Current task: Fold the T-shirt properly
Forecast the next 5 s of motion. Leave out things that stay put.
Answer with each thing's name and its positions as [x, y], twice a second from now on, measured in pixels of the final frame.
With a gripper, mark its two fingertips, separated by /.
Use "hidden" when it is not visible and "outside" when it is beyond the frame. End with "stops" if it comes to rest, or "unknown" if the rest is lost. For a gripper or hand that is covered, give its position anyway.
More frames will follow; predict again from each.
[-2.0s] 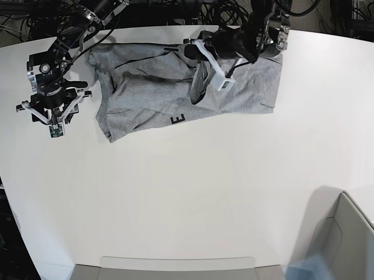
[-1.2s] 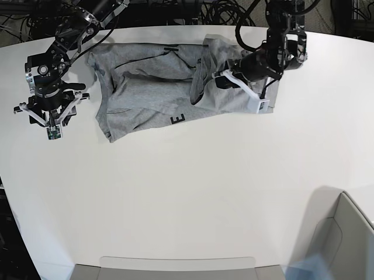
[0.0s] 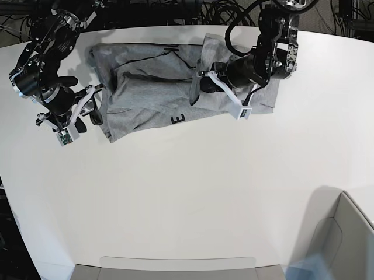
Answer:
grey T-shirt with black lettering: [180, 86] [180, 86] [183, 86] [182, 90] [157, 99] [160, 99] [168, 95] [170, 94] stops
robot's left gripper: [198, 82]/[198, 82] [201, 77]/[201, 77] [200, 77]/[200, 77] [201, 73]/[201, 73] [201, 73]/[201, 73] [238, 73]/[238, 73] [238, 72]/[238, 72] [238, 72]/[238, 72] [239, 71]/[239, 71] stops
robot's right gripper: [101, 121]/[87, 127] [112, 85]/[101, 87] [138, 85]/[130, 88] [124, 97]/[122, 97] [74, 131]/[72, 131] [123, 125]/[121, 127] [185, 101]/[183, 104] [208, 89]/[197, 104] [146, 130]/[146, 130] [192, 62]/[192, 62] [169, 110]/[168, 110]

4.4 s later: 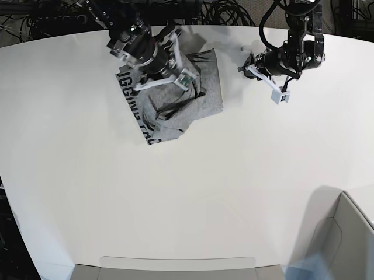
grey T-shirt with black lettering: [170, 94] [171, 94] [172, 94] [172, 93] [174, 97] [176, 93] [176, 92] [176, 92] [183, 94] [193, 102] [198, 107]
robot's left gripper: [240, 69]/[240, 69] [239, 69]/[239, 69] [239, 69]/[239, 69] [239, 69]/[239, 69] [240, 70]/[239, 70] [240, 71]/[240, 71] [239, 72]/[239, 71] [185, 77]/[184, 77] [192, 61]/[192, 61] [212, 125]/[212, 125] [189, 86]/[189, 86]
robot's right gripper: [170, 79]/[170, 80] [187, 98]/[187, 98] [160, 116]/[160, 116] [217, 139]/[217, 139] [170, 116]/[170, 116] [222, 77]/[222, 77] [197, 119]/[197, 119] [119, 131]/[118, 131] [131, 103]/[131, 103] [166, 79]/[166, 79] [120, 119]/[120, 120]

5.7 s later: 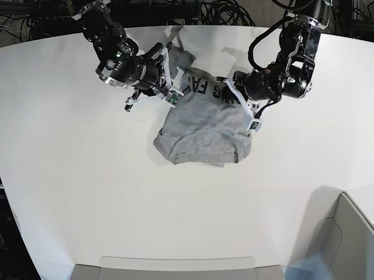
grey T-shirt with black lettering: [206, 121] [205, 123] [208, 132] [247, 147] [297, 143] [297, 140] [295, 136] stops
robot's left gripper: [219, 88]/[219, 88] [200, 131]/[200, 131] [202, 118]/[201, 118] [262, 125]/[262, 125] [304, 120]/[303, 120] [296, 136]/[296, 136] [301, 133]/[300, 133] [289, 53]/[289, 53] [284, 4]/[284, 4] outside outside
robot's right gripper: [163, 88]/[163, 88] [104, 92]/[104, 92] [99, 87]/[99, 87] [99, 88]/[99, 88] [99, 88]/[99, 88] [102, 99]/[101, 99] [109, 108]/[109, 108] [112, 73]/[112, 73] [122, 34]/[122, 34] [125, 5]/[125, 5] [109, 6]/[109, 6]

